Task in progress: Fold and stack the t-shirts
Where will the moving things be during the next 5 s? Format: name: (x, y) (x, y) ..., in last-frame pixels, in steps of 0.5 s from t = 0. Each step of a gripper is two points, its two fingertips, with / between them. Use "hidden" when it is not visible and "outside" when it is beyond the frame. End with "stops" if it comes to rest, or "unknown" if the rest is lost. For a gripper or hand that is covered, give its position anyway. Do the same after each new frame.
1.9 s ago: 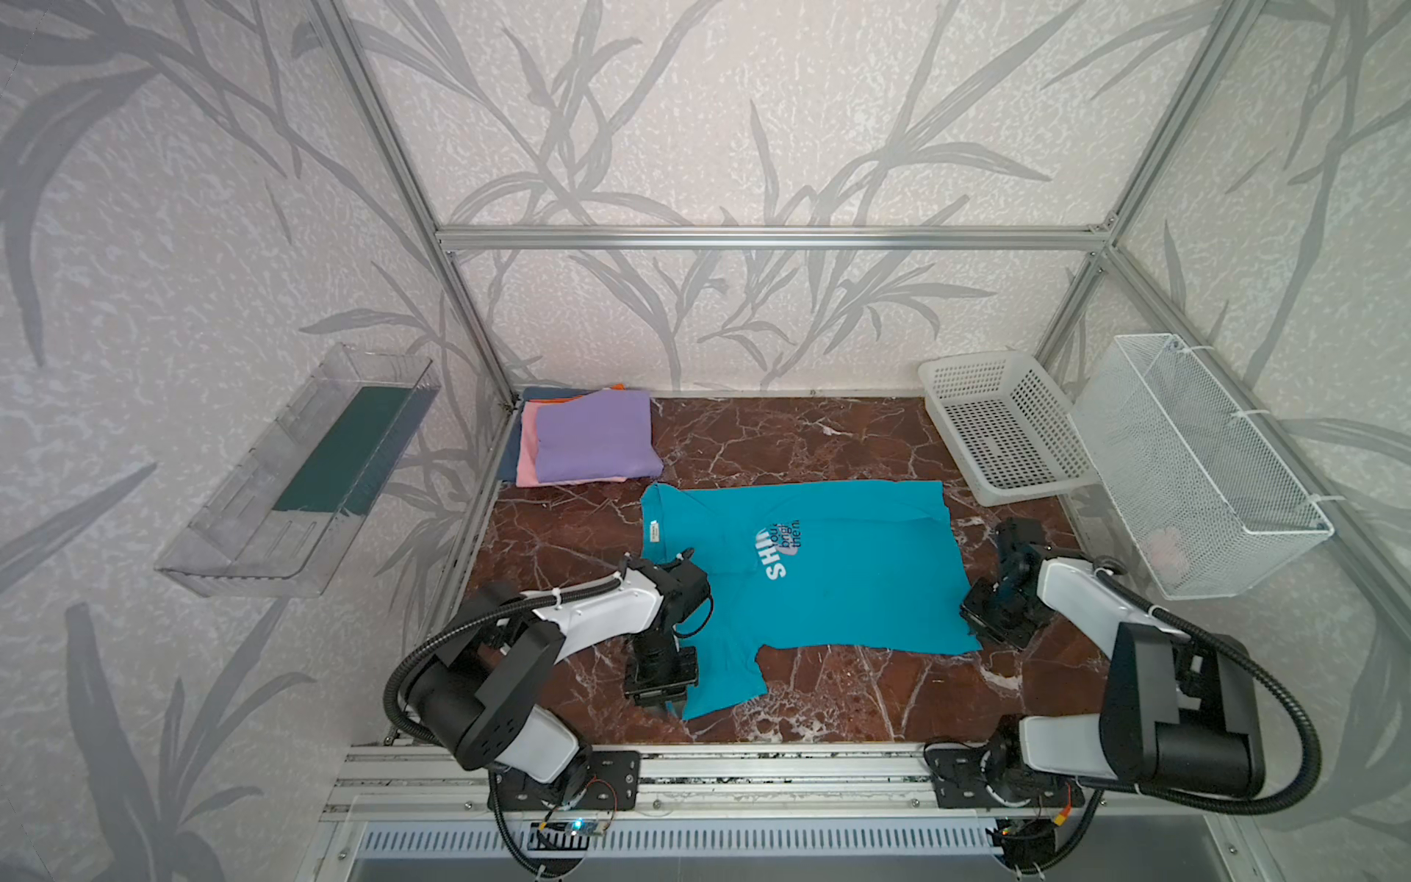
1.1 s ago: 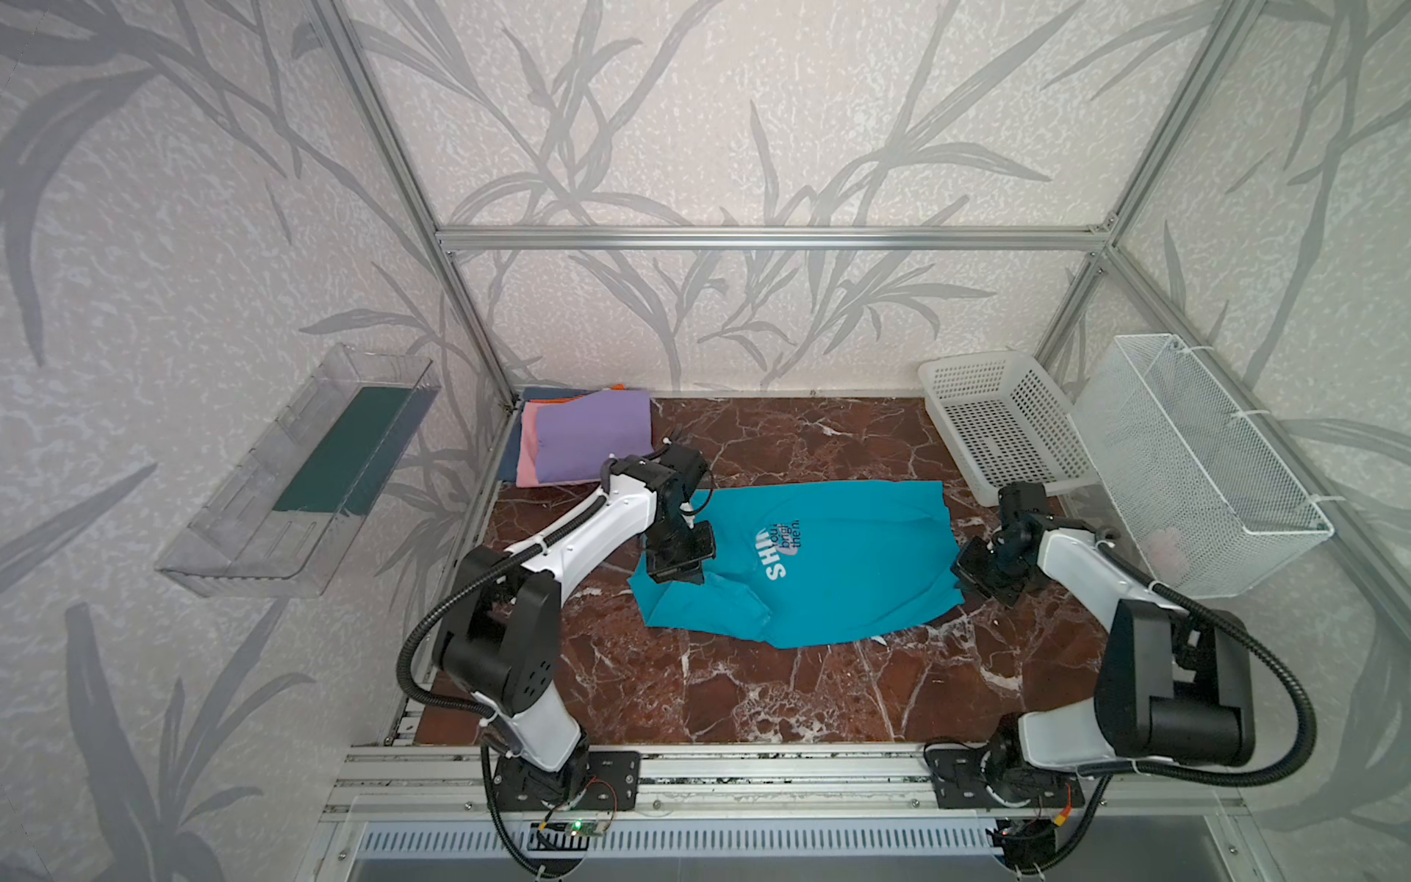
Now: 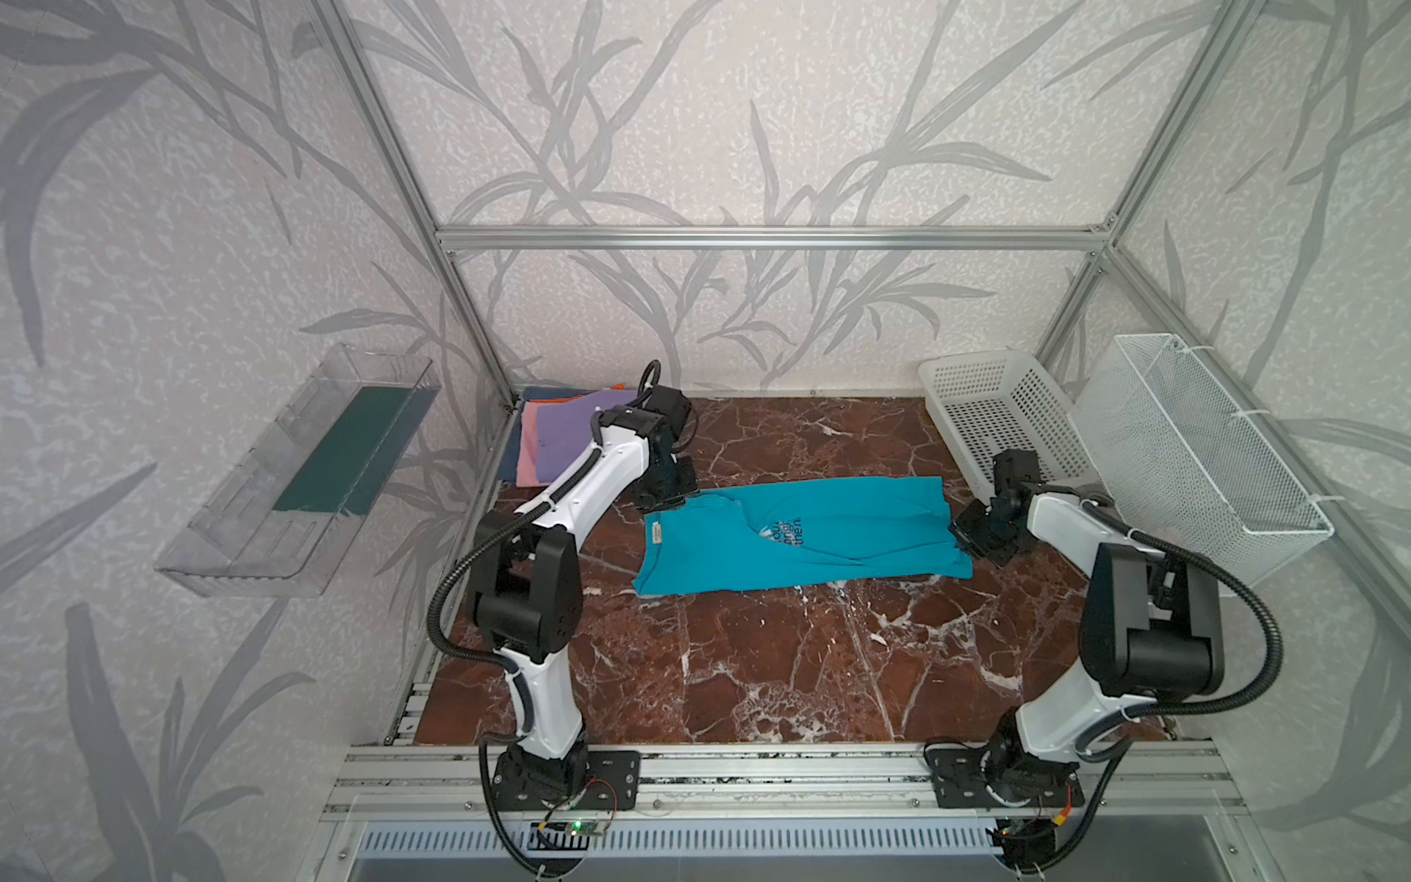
robot's left gripper: (677, 505)/(677, 505) (659, 494)/(671, 490) (666, 513)/(683, 509) (671, 554)/(689, 550) (673, 553)/(691, 549) (672, 558)/(690, 554) (672, 558)/(690, 554) (671, 562)/(689, 558) (669, 565)/(687, 561) (664, 571)/(683, 567) (653, 568)/(679, 562)
robot's right gripper: (959, 545)/(960, 546) (959, 526)/(968, 535) (910, 536)/(922, 541) (861, 566)/(880, 561) (870, 561)/(873, 560) (866, 522)/(881, 516) (899, 535)/(900, 535) (901, 562)/(901, 562) (928, 543)/(929, 543) (934, 515)/(934, 515) (952, 546)/(967, 548)

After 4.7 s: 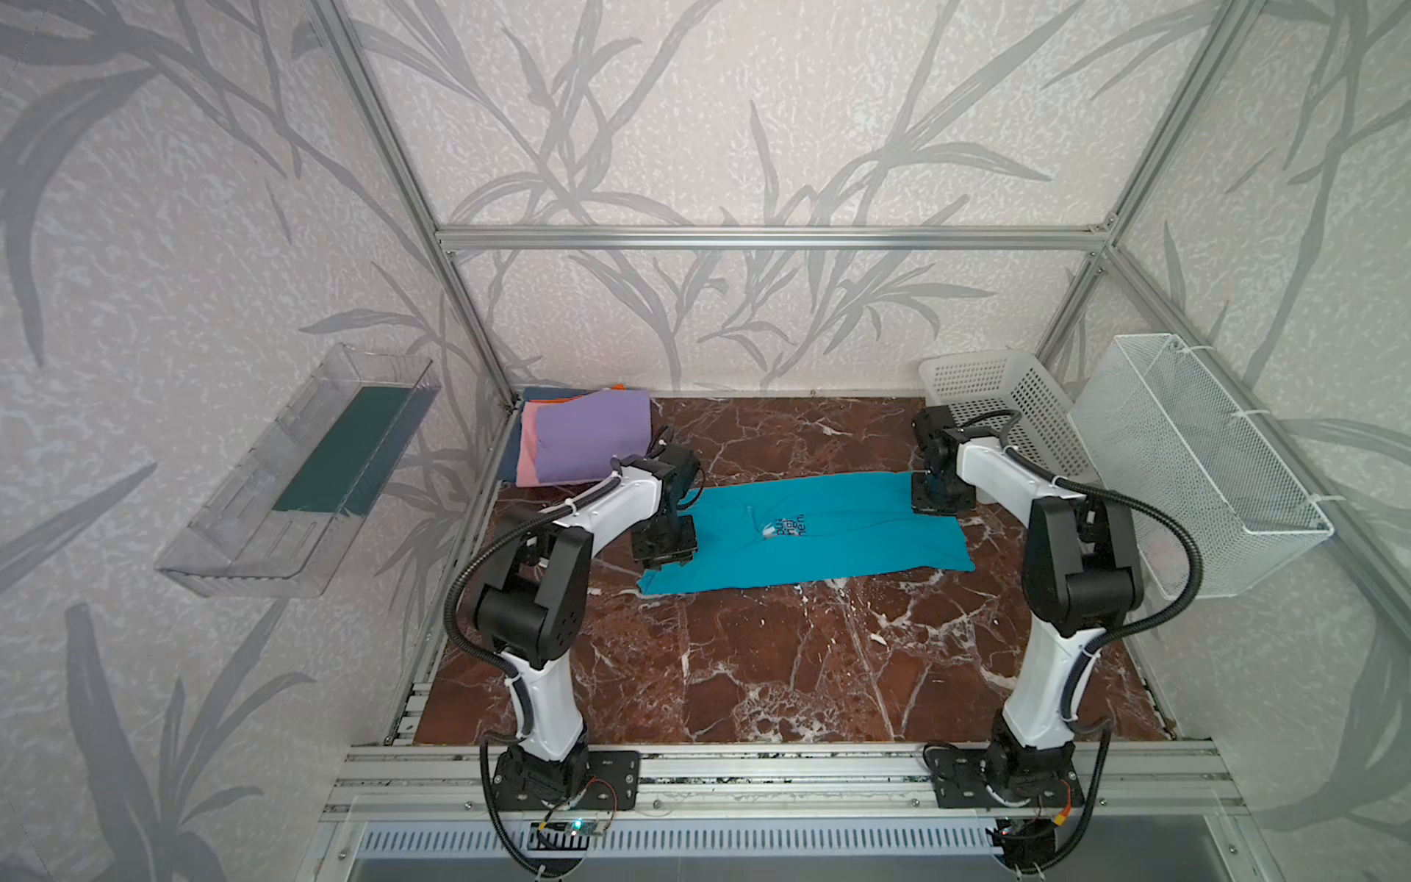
teal t-shirt: (805, 529) (805, 529) (805, 529) (804, 533) (796, 541) (791, 548) (800, 557) (803, 570) (785, 597) stops
robot's left gripper: (663, 568)/(681, 564) (647, 582)/(677, 577) (653, 590)/(665, 588) (646, 585)/(646, 585) (630, 585)/(630, 585) (652, 534)/(657, 534) (676, 559)/(680, 559) (737, 510)/(741, 510) (777, 496)/(784, 497) (744, 478)/(759, 477) (738, 512)/(749, 510)
robot's right gripper: (938, 510)/(939, 510) (961, 575)/(983, 580) (958, 570)/(980, 582) (967, 572)/(968, 572) (970, 594)/(993, 607) (902, 548)/(902, 548) (877, 587)/(877, 587) (829, 631)/(830, 631) (724, 636)/(725, 635) (785, 630)/(786, 630) (833, 624)/(833, 623)

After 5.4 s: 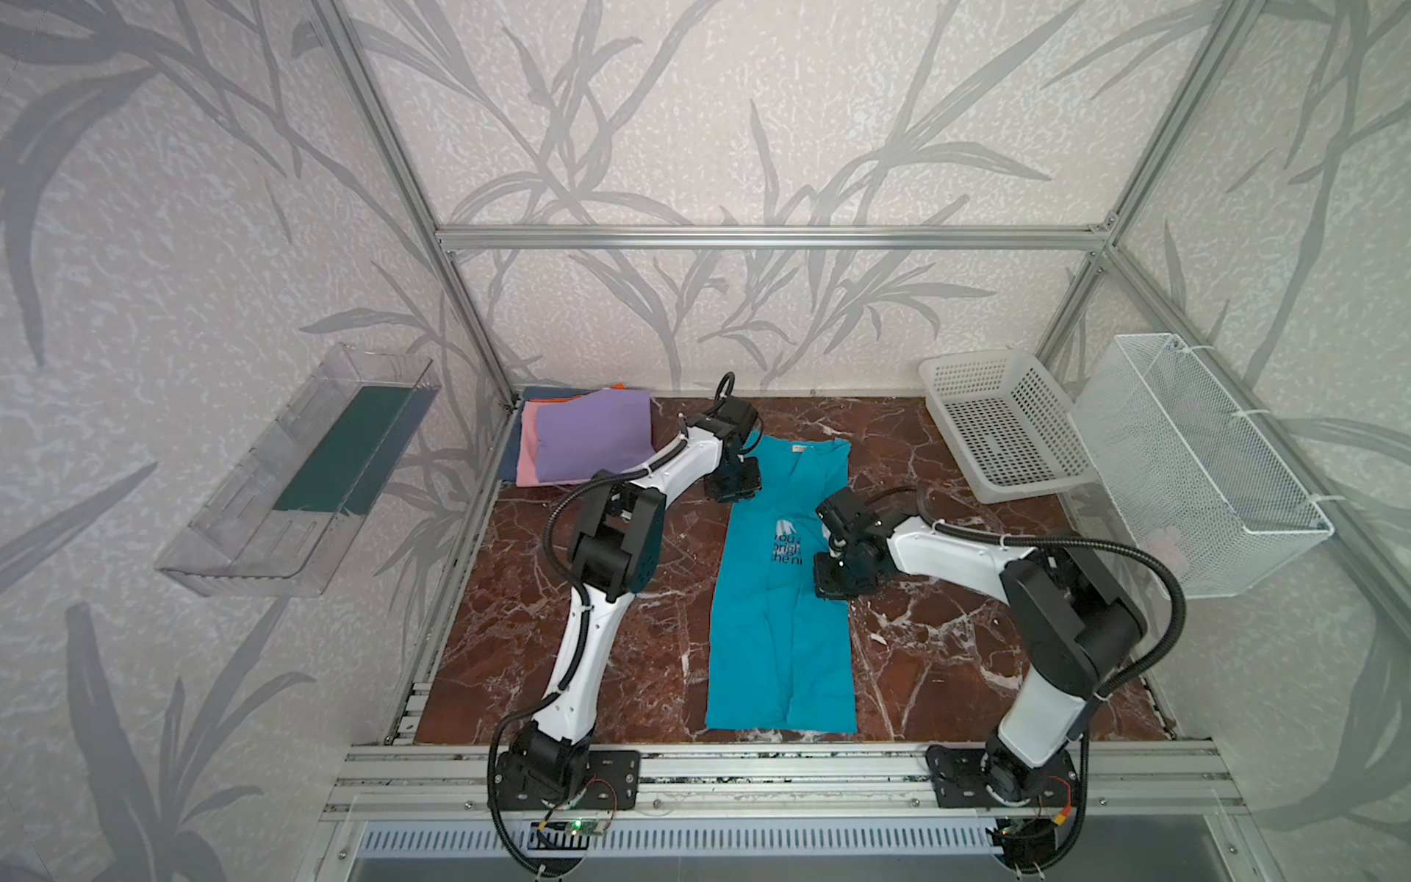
teal t-shirt: (785, 587) (783, 557) (787, 564) (787, 564) (787, 564) (787, 564) (787, 564) (789, 540) (787, 509) (786, 498) (785, 490)
robot's left gripper: (737, 498)/(747, 496) (719, 468)/(730, 464) (699, 462)/(713, 458) (687, 636)/(716, 635) (685, 685)/(717, 682) (692, 696)/(718, 693) (716, 688)/(721, 688) (755, 620)/(755, 620) (738, 522)/(738, 522) (740, 496)/(740, 496) (734, 488)/(734, 488)
robot's right gripper: (825, 593)/(826, 593) (817, 559)/(818, 559) (829, 562)/(845, 563) (853, 666)/(871, 666) (842, 697)/(868, 702) (831, 693)/(849, 697) (832, 693)/(845, 697) (833, 638)/(835, 639) (823, 543)/(824, 543) (828, 519)/(830, 519) (823, 497)/(824, 498)

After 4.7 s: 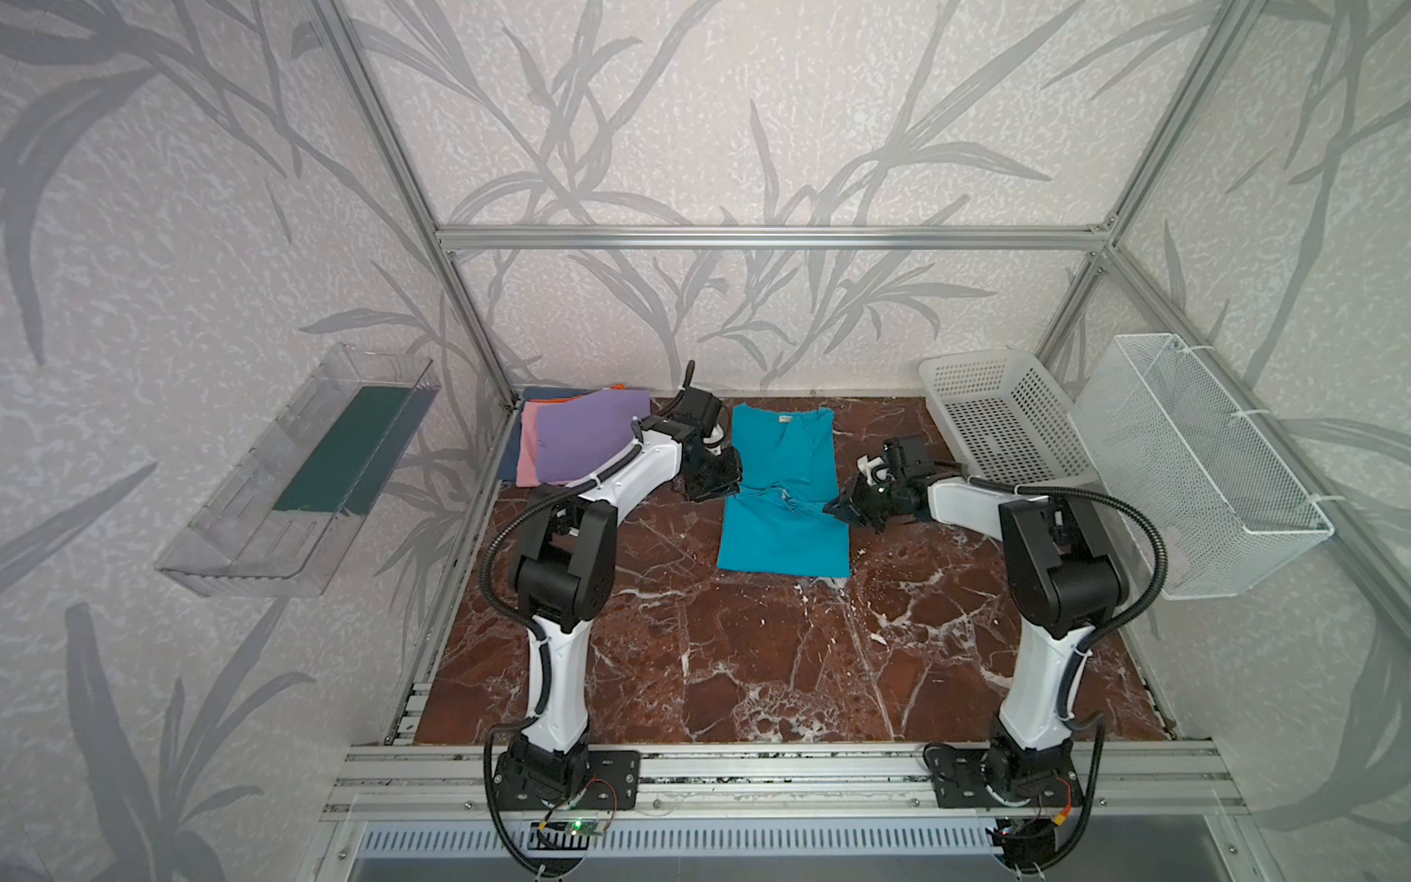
teal t-shirt: (785, 494) (785, 488) (785, 483) (785, 483) (781, 491) (767, 512) (756, 525) (756, 523) (764, 537) (775, 546) (776, 540)
robot's left gripper: (737, 489)/(737, 489) (735, 483)/(735, 483) (725, 475)/(741, 466) (719, 476)/(729, 470) (736, 540)/(746, 535) (710, 599)/(721, 595) (685, 625)/(713, 615) (700, 624)/(725, 614) (713, 621)/(713, 621) (712, 603)/(712, 603) (724, 560)/(724, 560)
robot's right gripper: (825, 509)/(826, 510) (823, 491)/(824, 492) (820, 464)/(829, 478) (840, 459)/(848, 466) (803, 557)/(812, 560) (811, 623)/(822, 624) (835, 601)/(856, 605) (821, 596)/(842, 602) (825, 603)/(826, 603) (841, 626)/(843, 626) (839, 571)/(840, 572)

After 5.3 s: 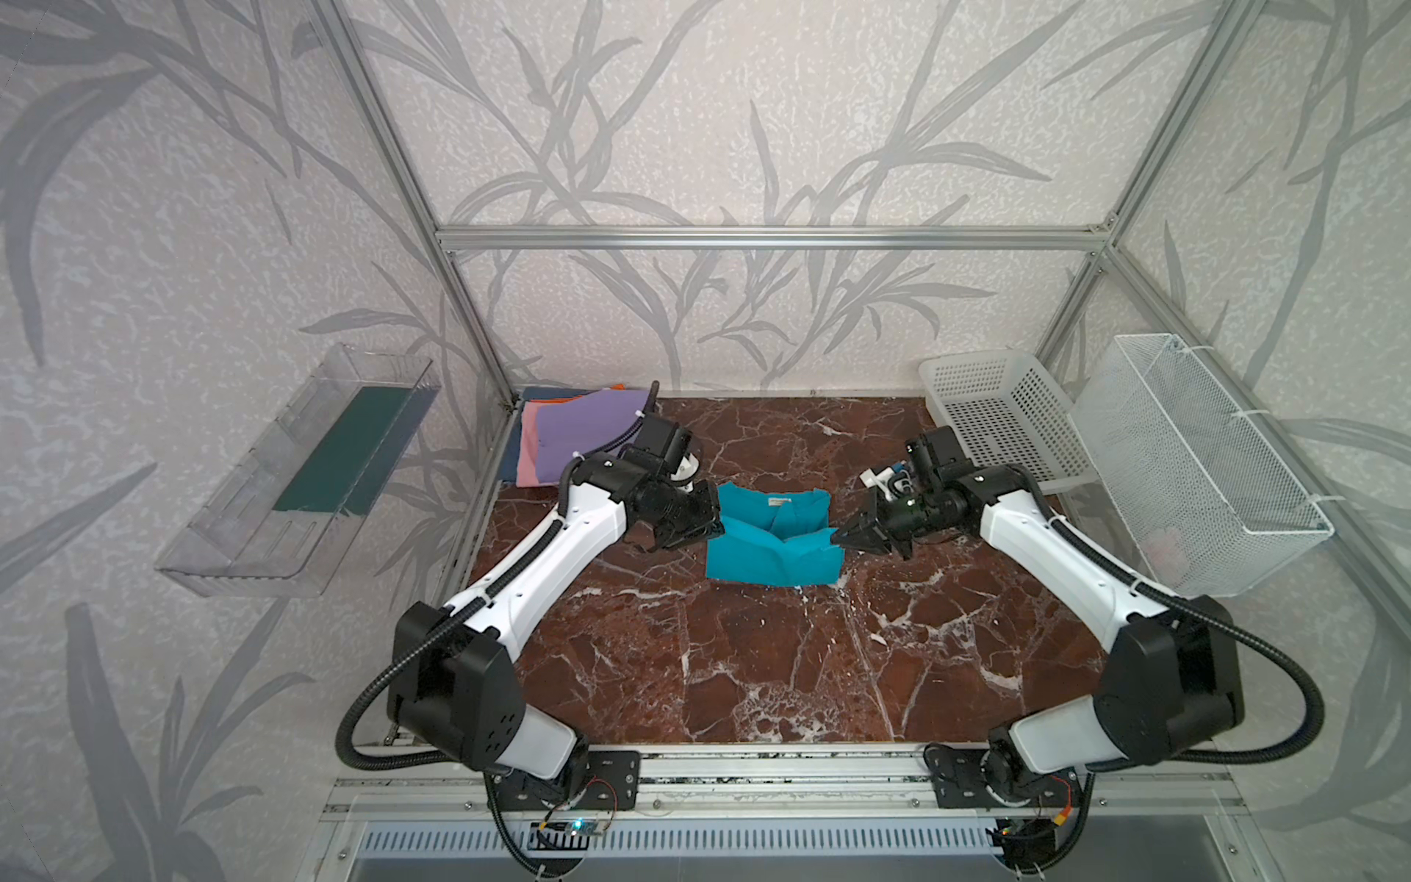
robot's left gripper: (722, 530)/(722, 530) (728, 488)/(728, 488) (722, 475)/(723, 474) (717, 459)/(723, 453) (728, 518)/(731, 516) (724, 525)/(728, 523) (741, 544)/(742, 543) (736, 574)/(736, 574) (746, 544)/(746, 544) (729, 567)/(729, 567) (713, 510)/(729, 501)
robot's right gripper: (833, 540)/(834, 541) (829, 498)/(829, 499) (815, 481)/(820, 490) (821, 443)/(829, 452) (791, 522)/(796, 528) (798, 492)/(804, 497) (791, 480)/(792, 482) (800, 475)/(801, 476) (769, 537)/(770, 537) (779, 544)/(779, 544) (793, 494)/(793, 494)

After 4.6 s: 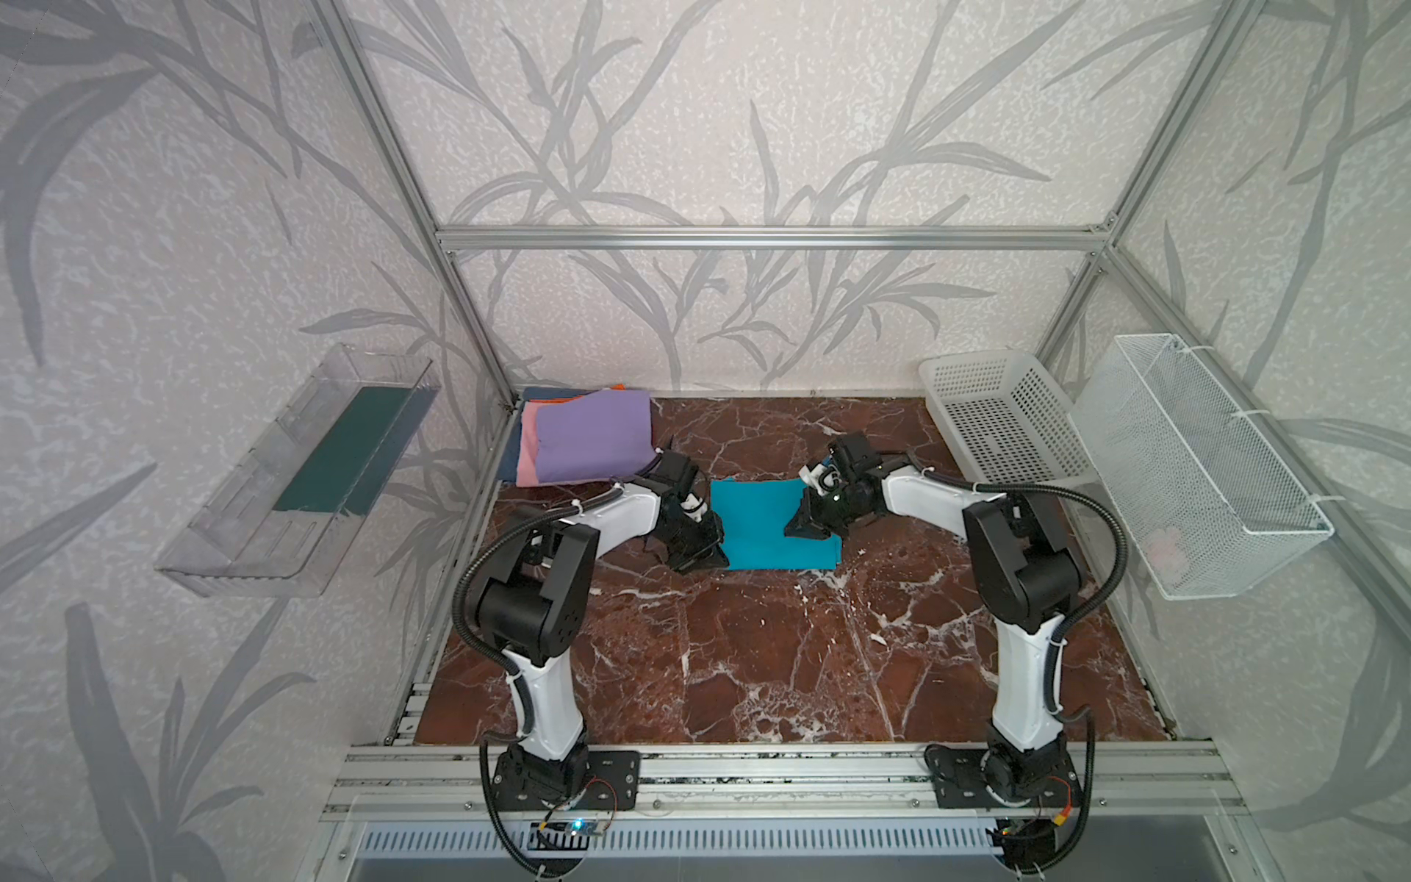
teal t-shirt: (774, 525) (774, 523) (757, 509) (720, 481) (683, 452) (648, 433) (620, 428) (610, 431) stops
robot's left gripper: (728, 562)/(728, 562) (706, 521)/(726, 509) (711, 530)/(726, 521) (720, 498)/(720, 498) (658, 416)/(658, 416) (625, 399)/(625, 399) (585, 390)/(585, 390) (569, 404)/(569, 404) (538, 427)/(553, 418) (578, 418)/(578, 418) (557, 450)/(557, 450)
robot's right gripper: (784, 532)/(784, 532) (798, 497)/(798, 497) (804, 508)/(804, 509) (804, 518)/(805, 518) (804, 520)/(805, 520) (802, 522)/(803, 523) (801, 524)/(801, 524) (800, 528)/(801, 528) (801, 533)/(801, 533) stops

